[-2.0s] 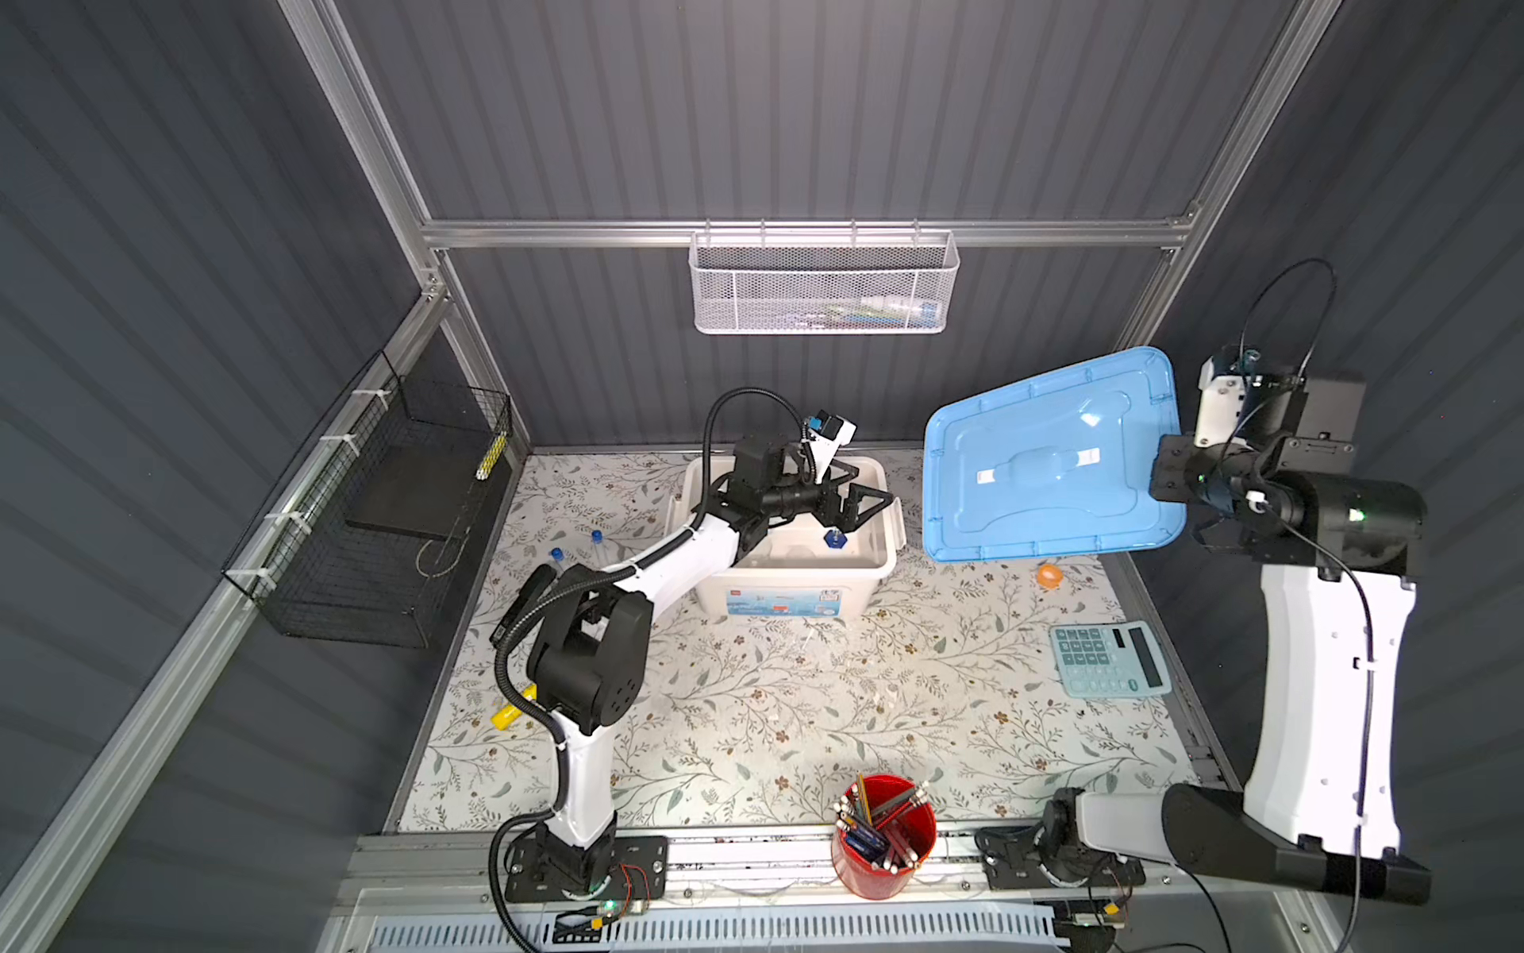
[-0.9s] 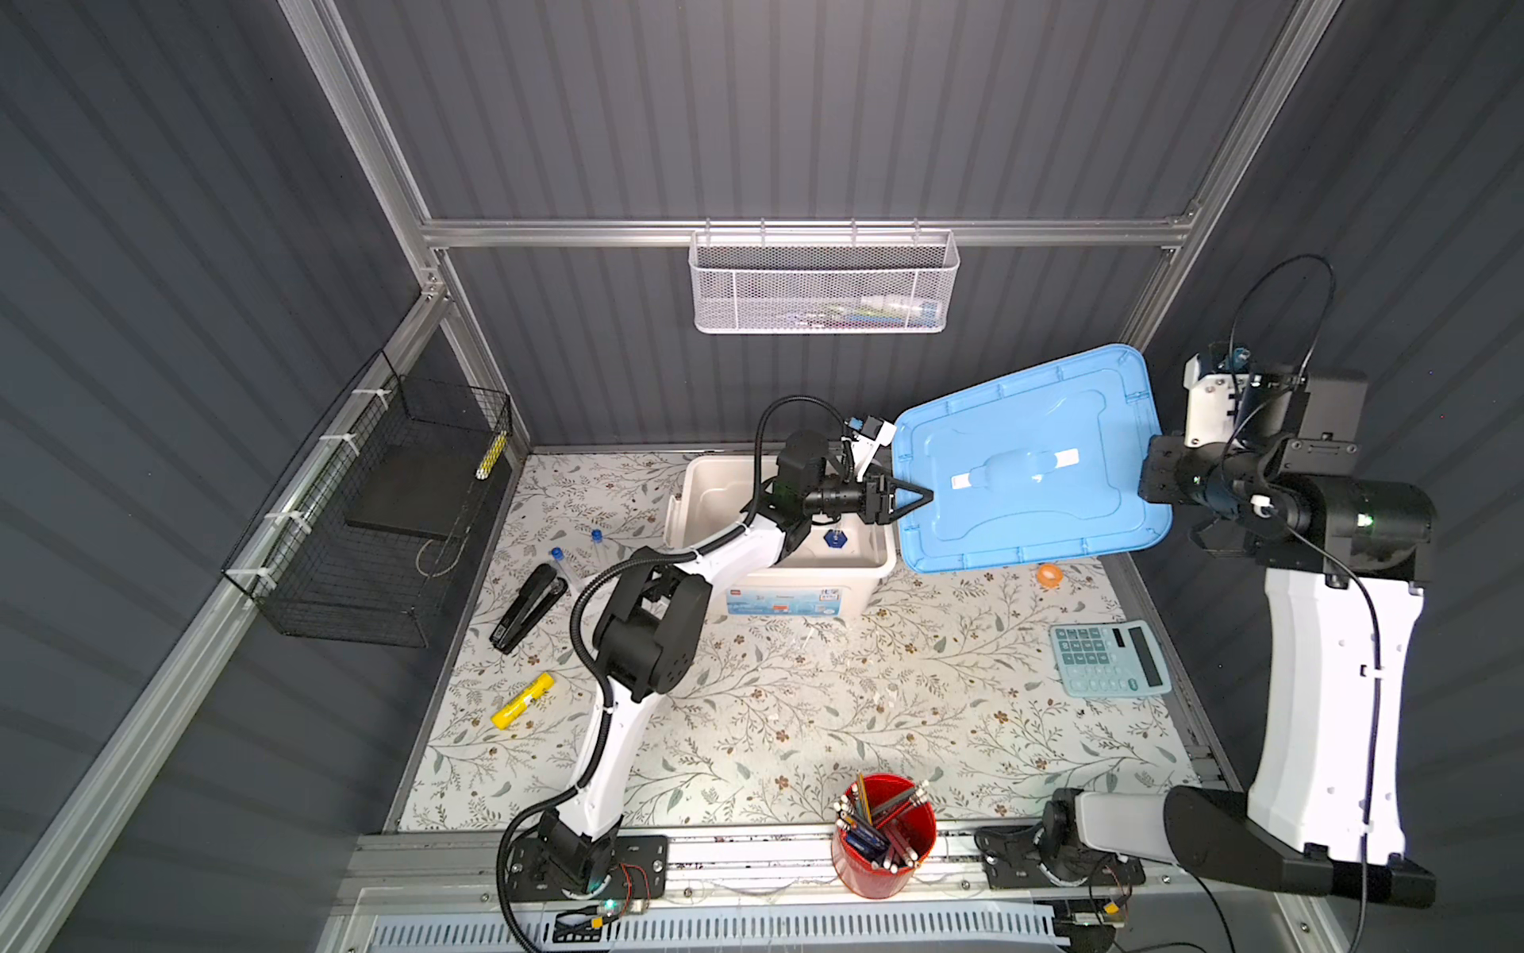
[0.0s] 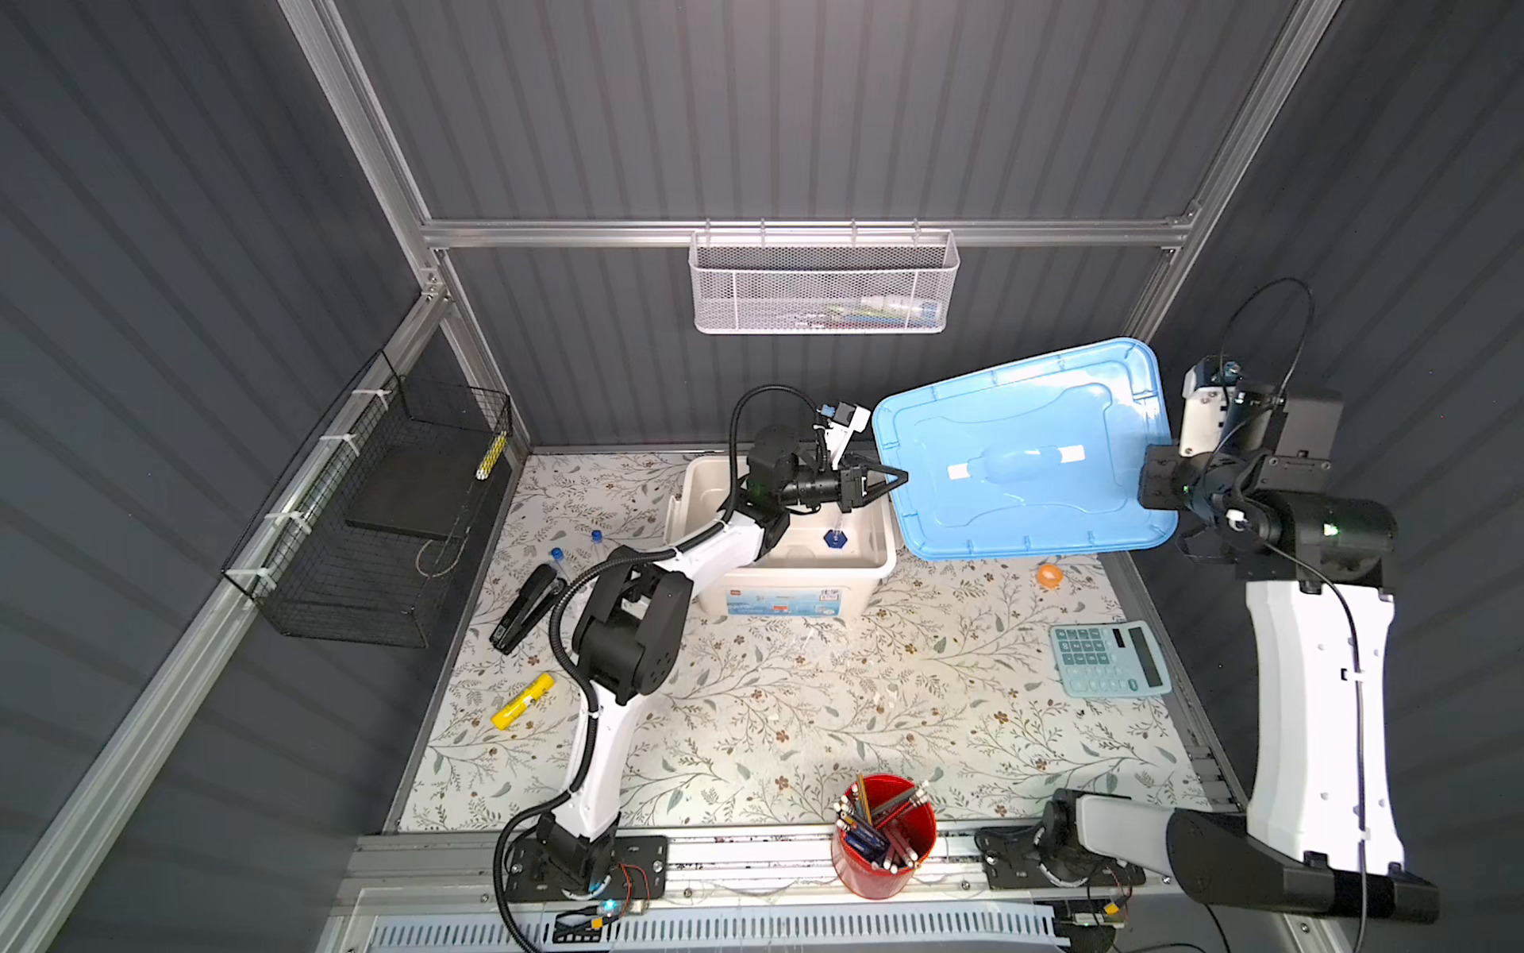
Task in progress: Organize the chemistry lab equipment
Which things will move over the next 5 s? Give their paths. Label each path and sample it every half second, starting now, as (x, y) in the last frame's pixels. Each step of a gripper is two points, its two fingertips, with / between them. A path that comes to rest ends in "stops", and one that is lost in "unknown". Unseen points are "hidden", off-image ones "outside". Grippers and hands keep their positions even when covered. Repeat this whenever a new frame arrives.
blue plastic lid: (1024, 455) (1031, 448) (1027, 415) (993, 372) (965, 392) (960, 434) (959, 441) (947, 463) (944, 474) (945, 472) (950, 457)
robot's left gripper: (907, 474)/(909, 476) (908, 464)/(909, 466) (906, 432)/(908, 435) (860, 397)/(864, 401) (852, 409)/(856, 414) (848, 434)/(851, 440) (858, 438)/(860, 444) (863, 465)/(866, 471) (863, 485)/(864, 490) (868, 457)/(886, 532) (838, 440)/(880, 519)
robot's right gripper: (1164, 458)/(1165, 458) (1168, 455)/(1178, 455) (1153, 444)/(1204, 448) (1142, 431)/(1197, 443) (1069, 374)/(1083, 412) (1040, 402)/(1041, 443) (1042, 402)/(1041, 443) (1021, 428)/(1020, 458) (1014, 458)/(1012, 477) (1009, 462)/(1008, 475) (1013, 442)/(1012, 454)

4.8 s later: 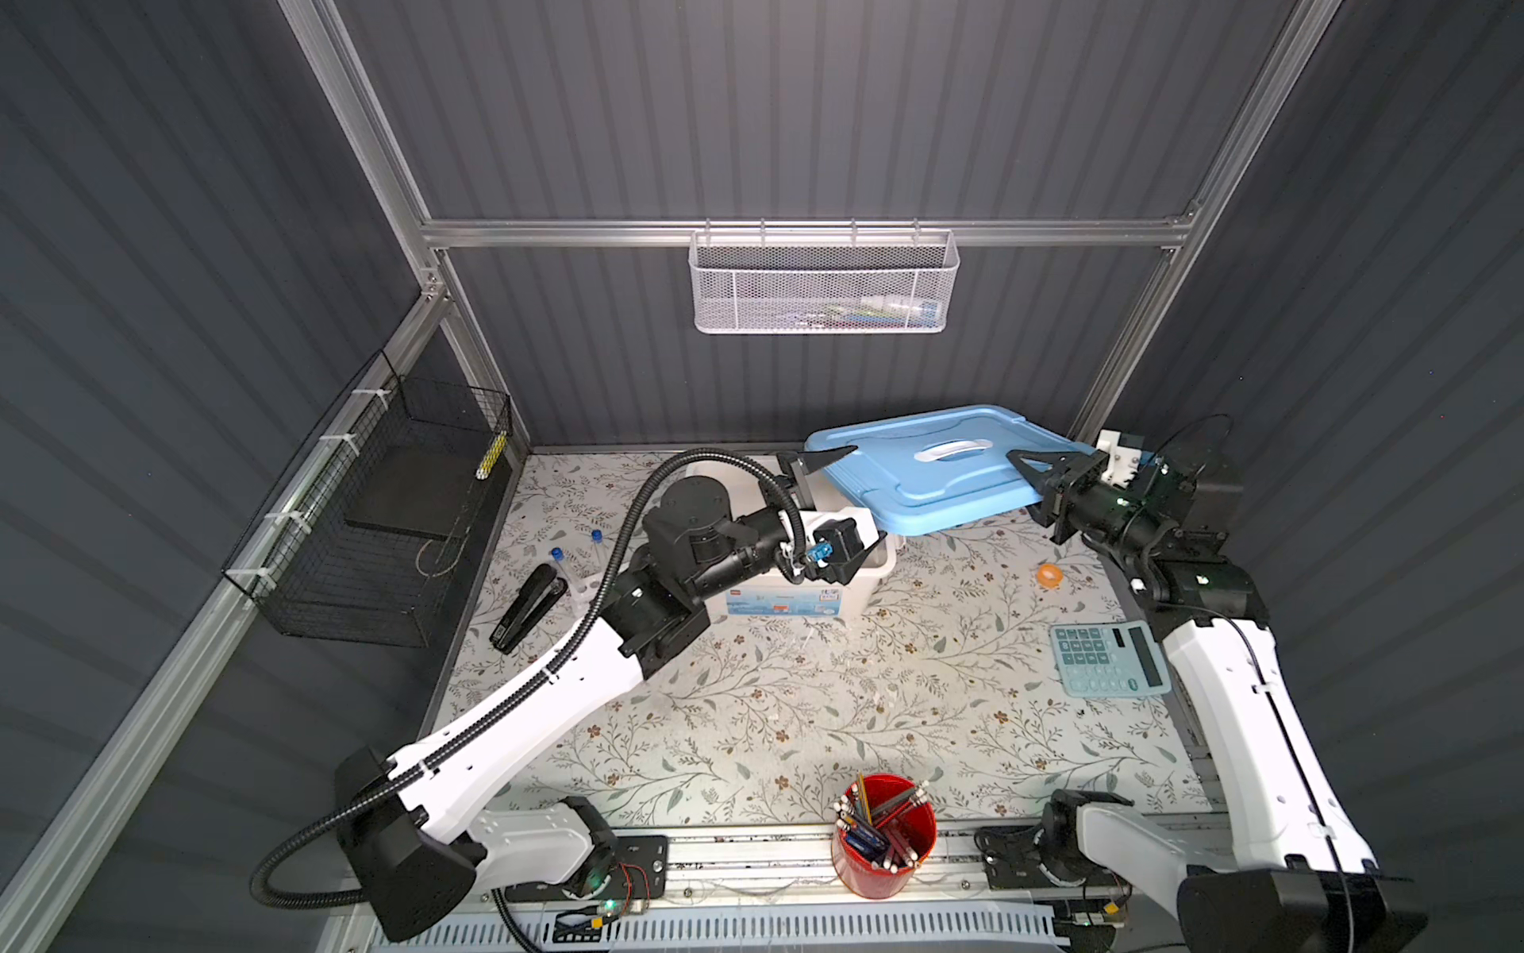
blue plastic lid: (948, 465) (952, 448) (938, 432) (921, 416) (907, 408) (884, 419) (862, 432) (854, 451) (846, 465) (823, 505) (819, 510)
robot's left gripper: (857, 451)/(883, 530) (752, 406)/(814, 443) (738, 445)/(770, 428) (775, 467)/(796, 446) (792, 461)/(806, 446) (790, 459)/(797, 451) (757, 469)/(766, 460) (756, 464)/(764, 458) (740, 456)/(748, 450) stops
robot's right gripper: (1009, 455)/(1008, 468) (1006, 432)/(1008, 442) (992, 425)/(998, 431) (963, 410)/(969, 415) (943, 409)/(948, 414) (933, 417)/(937, 423) (899, 445)/(903, 451) (883, 465)/(897, 480) (888, 479)/(906, 497) (898, 480)/(909, 494) (914, 494)/(927, 510)

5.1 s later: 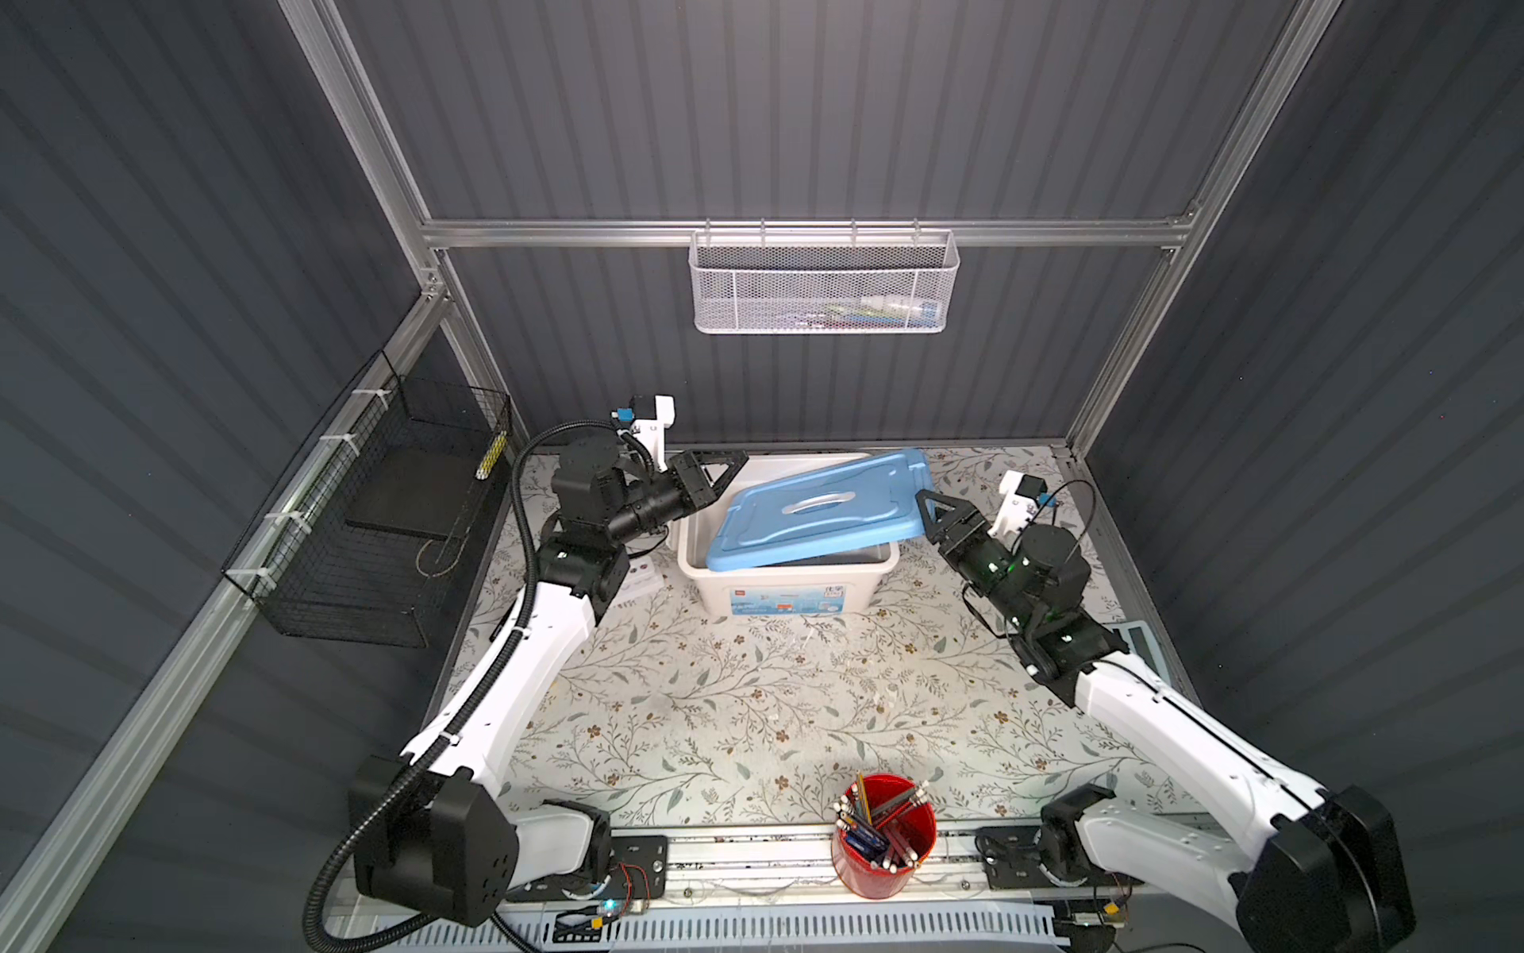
blue plastic lid: (819, 510) (807, 529) (806, 532) (805, 534) (807, 534) (807, 534) (805, 534) (805, 534) (802, 535) (788, 538) (786, 538)
robot's left gripper: (736, 459)/(744, 454) (742, 476)/(750, 473) (740, 495)/(752, 491) (698, 505)/(725, 494) (685, 510)/(713, 497) stops
robot's right gripper: (919, 494)/(932, 510) (917, 525)/(932, 543) (908, 527)/(925, 544) (890, 508)/(905, 519) (890, 494)/(911, 505) (905, 499)/(936, 507) (894, 526)/(927, 533) (888, 517)/(916, 523) (886, 515)/(916, 522) (866, 513)/(893, 522) (856, 498)/(882, 507)

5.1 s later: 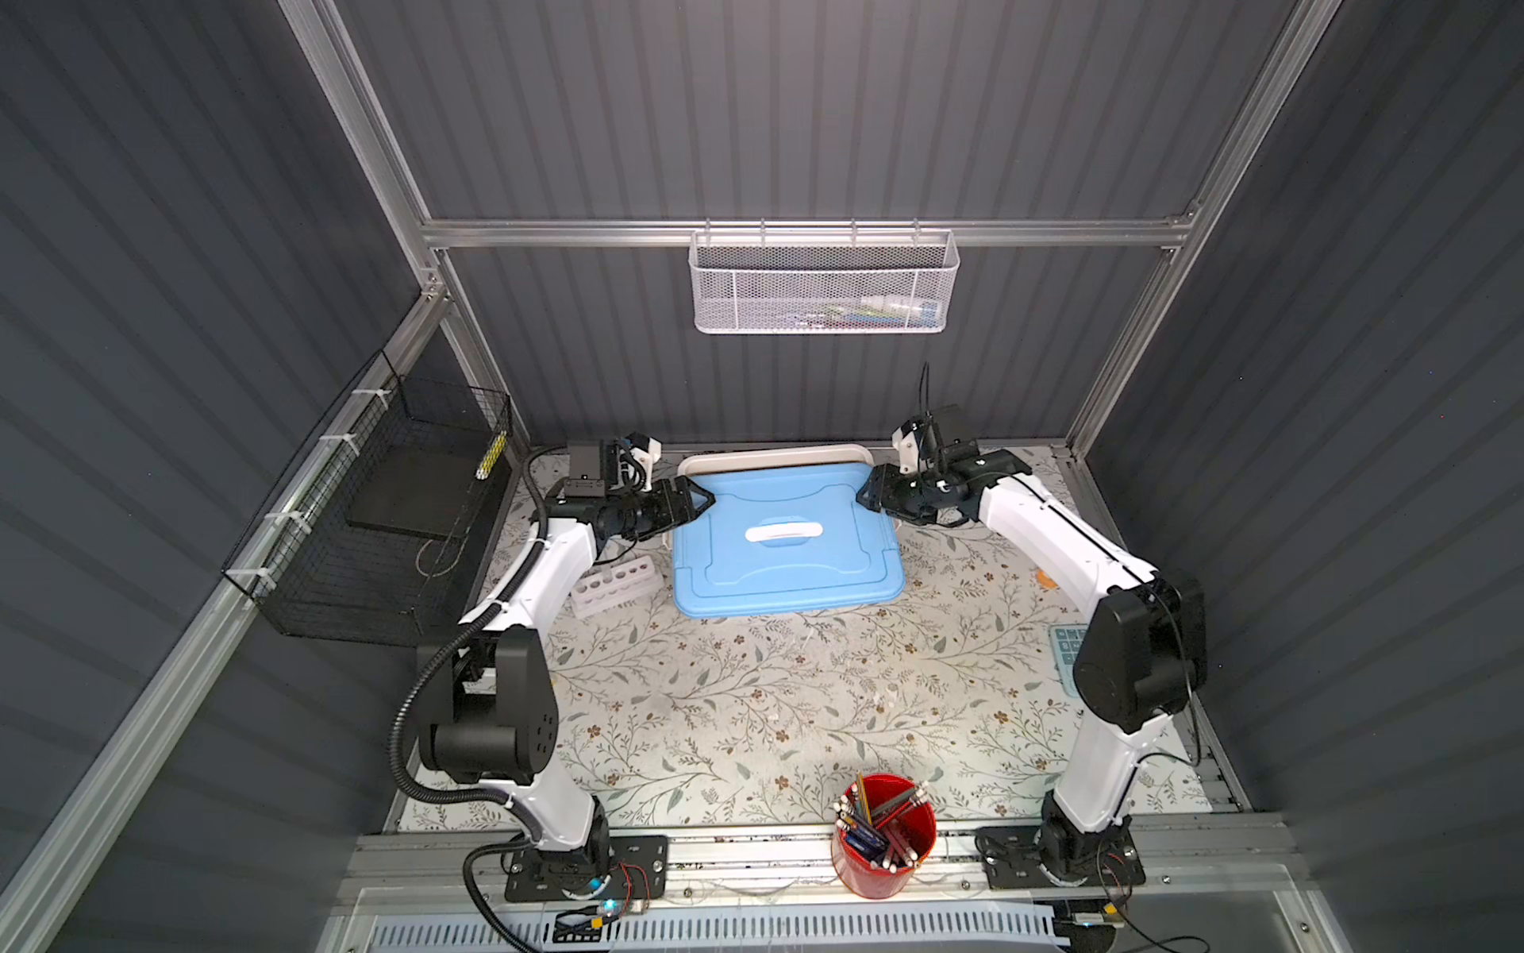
blue plastic lid: (786, 538) (786, 538) (786, 538) (786, 538) (786, 536) (783, 527) (783, 515) (783, 515) (784, 513) (787, 508) (791, 501)
white plastic storage bin: (783, 531) (783, 531) (783, 531) (783, 531) (783, 529) (781, 519) (779, 510) stops
robot's left gripper: (681, 513)/(714, 499) (682, 513)/(714, 499) (681, 512)/(713, 498) (680, 511)/(713, 498) (680, 511)/(713, 498) (680, 511)/(713, 497) (660, 469)/(695, 455) (662, 432)/(690, 416) (674, 424)/(698, 408) (703, 436)/(725, 421) (707, 436)/(728, 422)
robot's right gripper: (856, 499)/(883, 507) (862, 483)/(895, 491) (865, 556)/(900, 543) (793, 664)/(820, 643) (767, 654)/(795, 637) (764, 626)/(793, 611) (764, 601)/(795, 586) (771, 611)/(803, 596) (762, 621)/(795, 607) (757, 606)/(792, 591) (757, 585)/(792, 571)

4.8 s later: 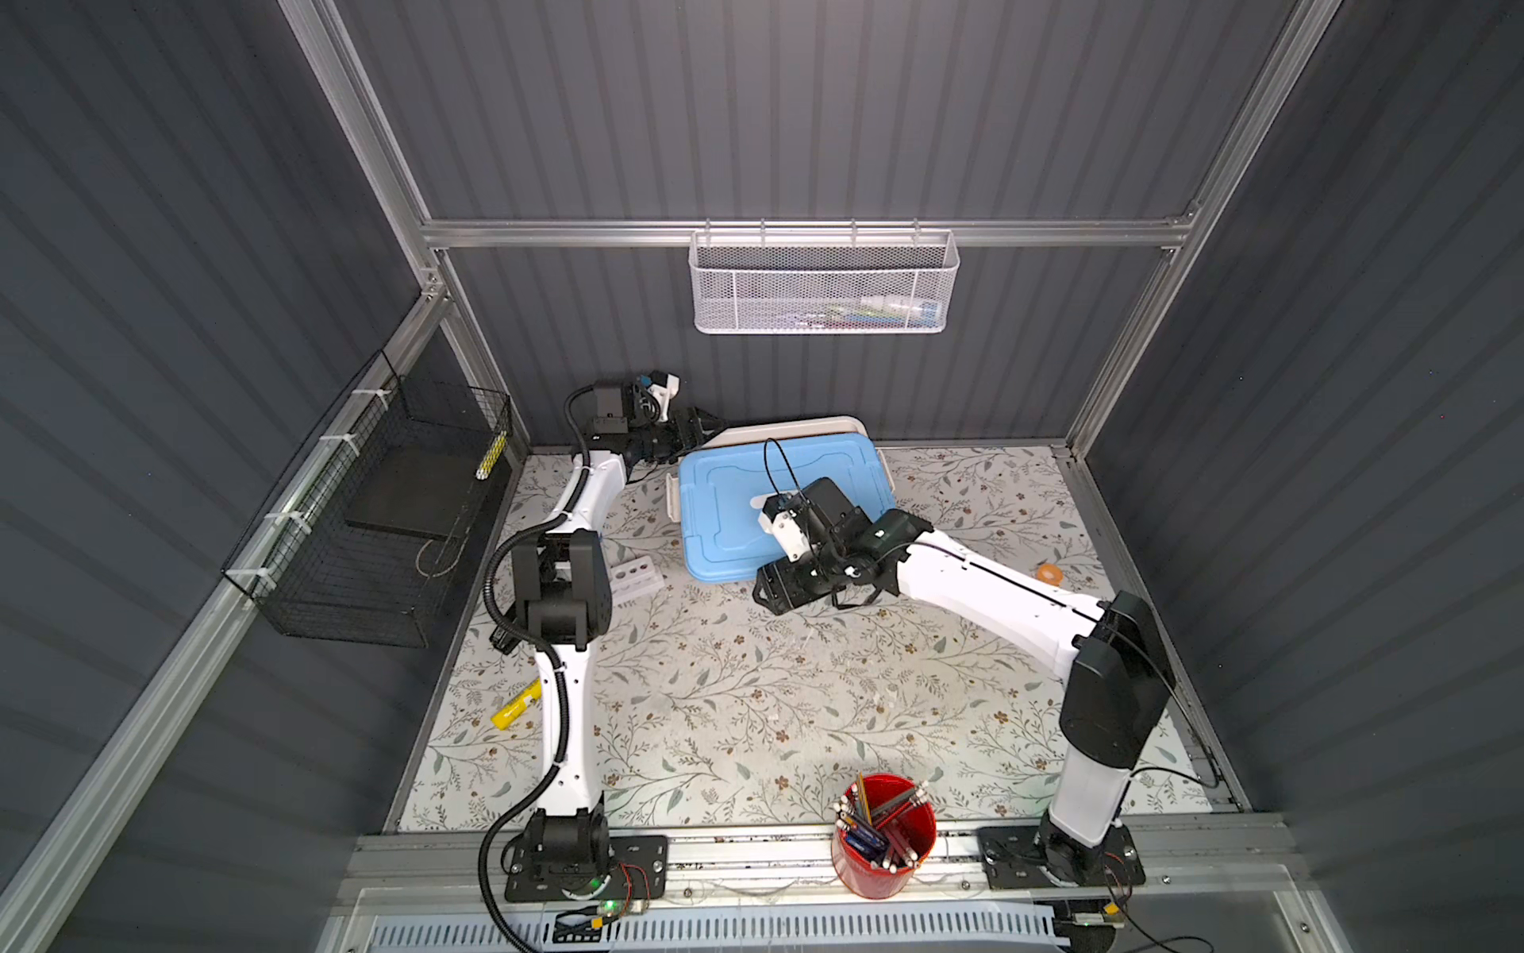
blue plastic lid: (788, 505) (795, 495) (800, 486) (800, 486) (800, 486) (799, 485) (795, 482) (792, 480) stops
robot's right gripper: (756, 597)/(790, 583) (763, 564)/(798, 551) (773, 534)/(811, 520) (906, 509)/(949, 522) (897, 506)/(928, 531) (886, 488)/(911, 513) (883, 464)/(903, 489) (897, 467)/(927, 486) (853, 531)/(884, 546) (848, 501)/(872, 523) (869, 469)/(887, 492)

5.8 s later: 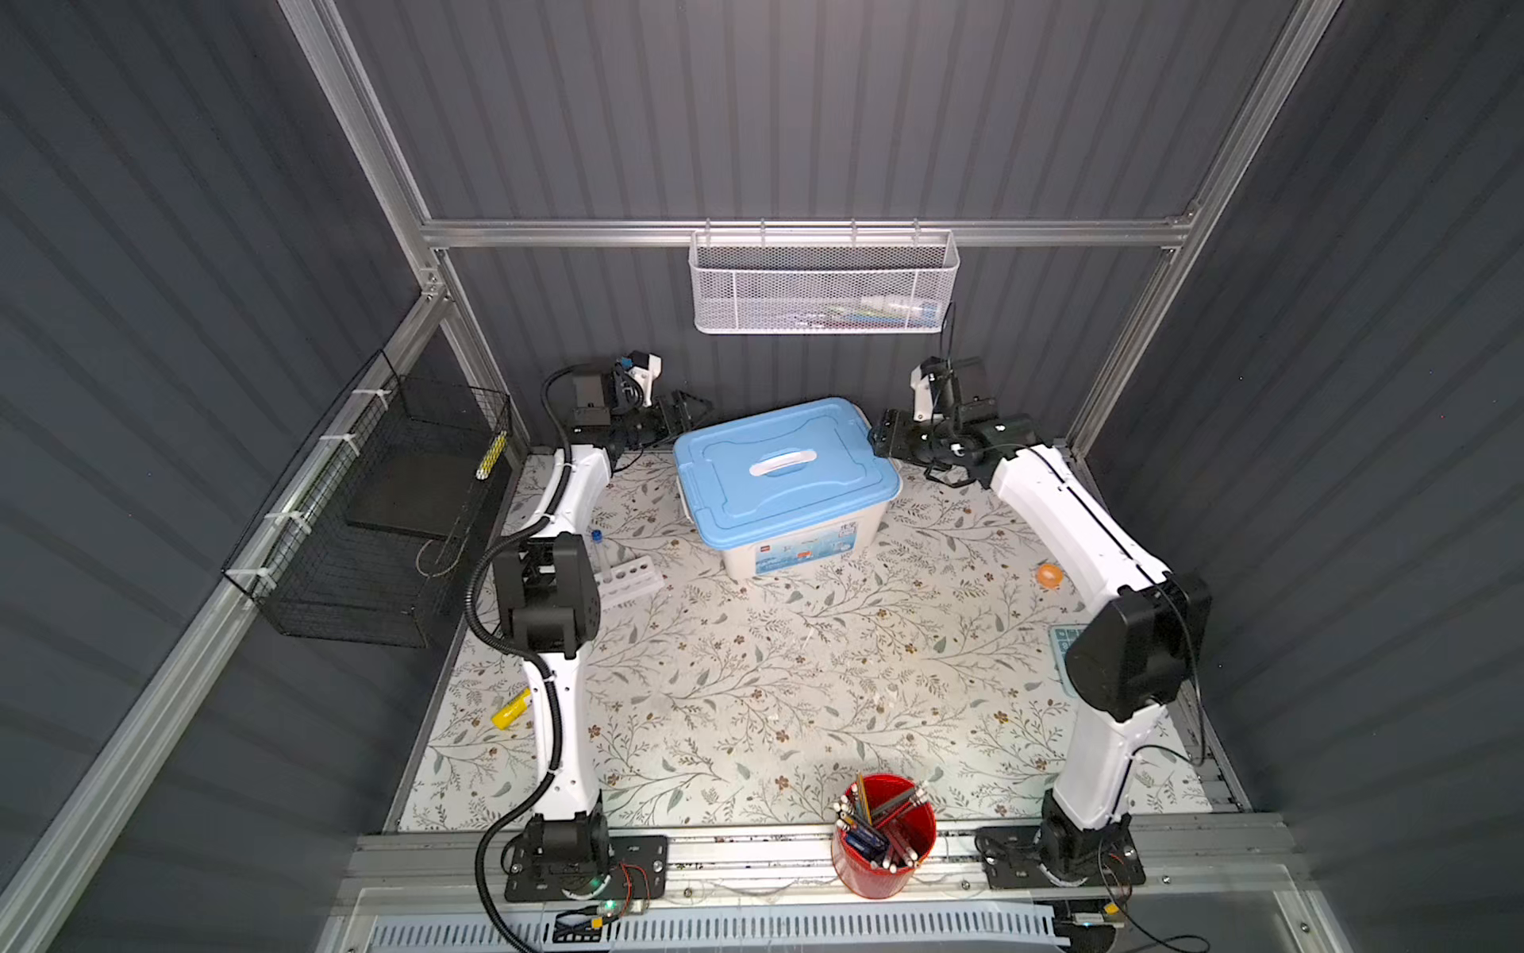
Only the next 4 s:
robot's left gripper: (686, 417)/(709, 405) (676, 409)/(701, 396) (633, 407)/(666, 394) (638, 444)/(670, 429) (693, 459)/(730, 452) (696, 439)/(730, 431) (713, 436)/(747, 429) stops

